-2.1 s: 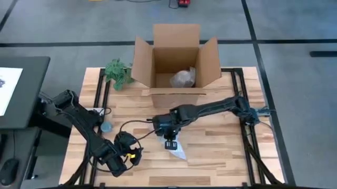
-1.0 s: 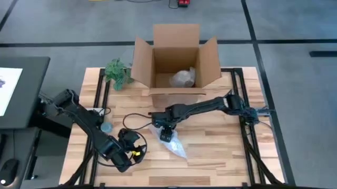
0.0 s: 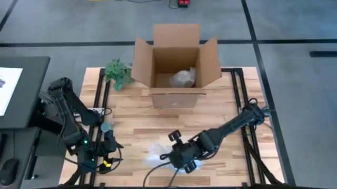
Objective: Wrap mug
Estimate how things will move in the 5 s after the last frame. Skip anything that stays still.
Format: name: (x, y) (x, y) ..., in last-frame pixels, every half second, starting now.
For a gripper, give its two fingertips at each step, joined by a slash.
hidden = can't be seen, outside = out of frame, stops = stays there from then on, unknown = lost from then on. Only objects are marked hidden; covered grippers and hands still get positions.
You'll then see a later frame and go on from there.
bubble-wrapped mug: (173, 156) (169, 150) (172, 149) (176, 155) (175, 151) (175, 153) (175, 153) (175, 151) (175, 149) (175, 148) (173, 146)
left gripper: (123, 146)/(123, 160) (143, 141)/(143, 152) (159, 135)/(157, 146) (168, 143)/(167, 151) (143, 136)/(143, 140) (158, 137)/(158, 140) (164, 136)/(164, 139) (163, 134)/(163, 137) (163, 133)/(163, 135) (158, 130)/(159, 133) (150, 130)/(150, 133)
right gripper: (163, 155)/(164, 157) (157, 145)/(158, 147) (156, 142)/(157, 144) (160, 146)/(161, 148) (160, 134)/(163, 145) (161, 134)/(163, 144) (162, 135)/(164, 143) (162, 136)/(163, 142) (162, 138)/(163, 141) (162, 138)/(163, 141) (159, 134)/(161, 137)

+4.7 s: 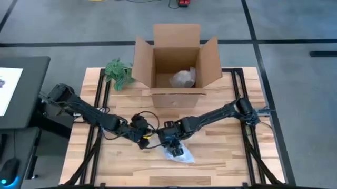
bubble-wrapped mug: (176, 149) (171, 144) (171, 148) (172, 150) (171, 151) (170, 151) (170, 150) (169, 148) (168, 148) (168, 145) (166, 138)
left gripper: (155, 129)/(156, 132) (147, 131)/(147, 133) (161, 133)/(162, 135) (165, 136)/(165, 138) (164, 136)/(165, 138) (162, 136)/(163, 138) (161, 135)/(162, 138) (161, 135)/(162, 137) (161, 134)/(162, 136) (163, 129)/(163, 131) (156, 118)/(156, 119)
right gripper: (162, 139)/(163, 141) (157, 131)/(160, 134) (159, 135)/(162, 137) (162, 138)/(164, 140) (162, 137)/(165, 139) (166, 142)/(169, 146) (170, 153)/(172, 158) (164, 146)/(164, 154) (163, 146)/(162, 151) (165, 145)/(164, 148) (172, 137)/(171, 140)

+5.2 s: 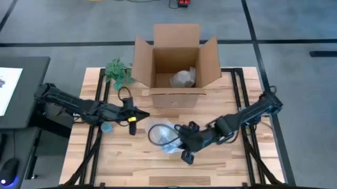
bubble-wrapped mug: (164, 136) (169, 76) (169, 75) (170, 73) (170, 72) (165, 77) (162, 81) (161, 84) (161, 86) stops
cardboard box: (176, 70) (176, 70) (176, 70) (176, 70) (175, 70) (171, 71) stops
left gripper: (150, 113)/(150, 115) (142, 110)/(142, 112) (142, 110)/(142, 112) (142, 110)/(142, 112) (141, 110)/(141, 112) (137, 99)/(137, 101) (134, 92)/(134, 94) (134, 92)/(134, 94) (135, 97)/(135, 99) (130, 94)/(130, 96) (112, 69)/(113, 71)
right gripper: (175, 133)/(174, 136) (177, 94)/(177, 98) (174, 86)/(174, 89) (171, 77)/(172, 80) (168, 70)/(170, 73) (164, 73)/(165, 76) (161, 75)/(164, 79) (161, 75)/(168, 81) (166, 70)/(174, 80) (180, 60)/(186, 69) (200, 47)/(204, 57)

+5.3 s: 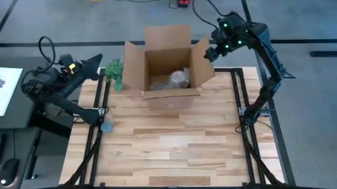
bubble-wrapped mug: (161, 88) (161, 88) (161, 88) (161, 88) (161, 89) (162, 100) (164, 119) (165, 135) (163, 136) (164, 136) (167, 137)
cardboard box: (169, 72) (169, 72) (169, 72) (169, 72) (169, 72) (171, 83) (173, 101) (175, 117) (175, 121) (175, 121) (178, 123)
white bubble-wrapped bundle: (180, 79) (180, 79) (179, 79) (179, 80) (179, 80) (181, 90) (184, 108) (186, 123) (186, 127) (186, 127) (189, 128)
left gripper: (101, 54)/(103, 56) (118, 46)/(117, 52) (126, 43)/(124, 50) (129, 45)/(128, 50) (132, 47)/(132, 50) (135, 59)/(135, 62) (138, 79)/(138, 81) (140, 96)/(141, 98) (137, 97)/(138, 105) (126, 92)/(131, 110) (127, 99)/(130, 108)
right gripper: (212, 40)/(215, 49) (209, 40)/(213, 50) (207, 41)/(211, 50) (207, 43)/(209, 50) (206, 45)/(208, 49) (206, 58)/(207, 61) (207, 78)/(208, 80) (208, 95)/(208, 98) (212, 101)/(212, 110) (224, 95)/(222, 119) (225, 104)/(224, 115)

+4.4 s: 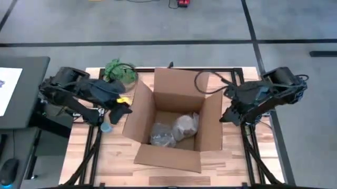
cardboard box: (175, 121) (178, 122) (180, 123) (181, 123) (181, 123) (182, 123) (183, 123) (183, 123) (185, 114) (185, 111) (184, 109)
left gripper: (126, 91)/(132, 110) (127, 98)/(130, 108) (129, 104)/(130, 107) (135, 106)/(136, 109) (147, 111)/(147, 113) (154, 116)/(155, 118) (161, 120)/(162, 122) (164, 120)/(164, 122) (165, 118)/(166, 120) (167, 115)/(167, 117) (168, 112)/(168, 114)
right gripper: (224, 93)/(221, 120) (225, 102)/(224, 116) (225, 110)/(225, 113) (222, 109)/(223, 112) (216, 109)/(216, 111) (210, 112)/(210, 115) (204, 116)/(204, 118) (204, 122)/(204, 123) (204, 110)/(204, 112) (195, 107)/(195, 108) (184, 106)/(184, 107)

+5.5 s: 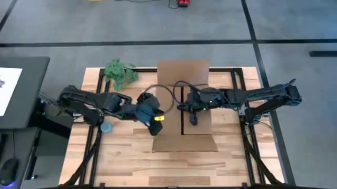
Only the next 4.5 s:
cardboard box: (184, 109) (184, 109) (184, 107) (187, 106) (189, 109) (190, 109) (189, 110) (188, 111) (190, 110) (193, 109)
left gripper: (163, 111)/(164, 113) (137, 139)/(138, 141) (160, 134)/(160, 136) (163, 122)/(163, 125) (161, 121)/(161, 123) (160, 119)/(161, 121) (161, 107)/(162, 109) (164, 95)/(164, 97) (168, 92)/(169, 94) (173, 88)/(174, 90)
right gripper: (176, 107)/(176, 108) (176, 104)/(176, 106) (178, 104)/(178, 105) (183, 97)/(183, 98) (197, 80)/(197, 82) (217, 67)/(217, 69) (215, 78)/(215, 80) (208, 94)/(209, 95) (200, 101)/(201, 102) (192, 108)/(193, 109)

